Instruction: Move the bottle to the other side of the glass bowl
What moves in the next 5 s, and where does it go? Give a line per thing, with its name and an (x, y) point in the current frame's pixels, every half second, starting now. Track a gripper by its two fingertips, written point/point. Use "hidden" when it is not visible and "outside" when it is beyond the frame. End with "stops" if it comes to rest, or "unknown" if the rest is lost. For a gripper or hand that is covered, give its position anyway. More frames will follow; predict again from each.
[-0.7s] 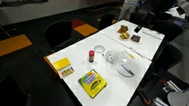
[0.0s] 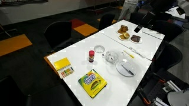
gripper: (139, 26)/(136, 31) (136, 29)/(133, 34) (123, 36)/(121, 43) (112, 36)/(111, 44) (103, 36)/(102, 42) (99, 42)/(98, 48) (96, 48)/(97, 56) (96, 49)/(97, 56) (96, 49)/(97, 56) (94, 49)/(94, 56) (91, 51)/(91, 57)

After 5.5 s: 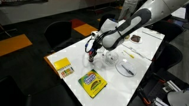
small bottle with red cap: (91, 56) (92, 52) (105, 45) (119, 43) (120, 43) (121, 42) (122, 42) (122, 44) (122, 44) (120, 44) (119, 44)
gripper: (91, 53)/(90, 57) (91, 48)/(90, 52) (105, 40)/(103, 44) (121, 40)/(119, 43) (124, 40)/(122, 42) (123, 39)/(121, 41) (122, 40)/(121, 42) (122, 42)/(121, 44) (122, 41)/(121, 45) (120, 41)/(120, 45) (122, 37)/(122, 42)

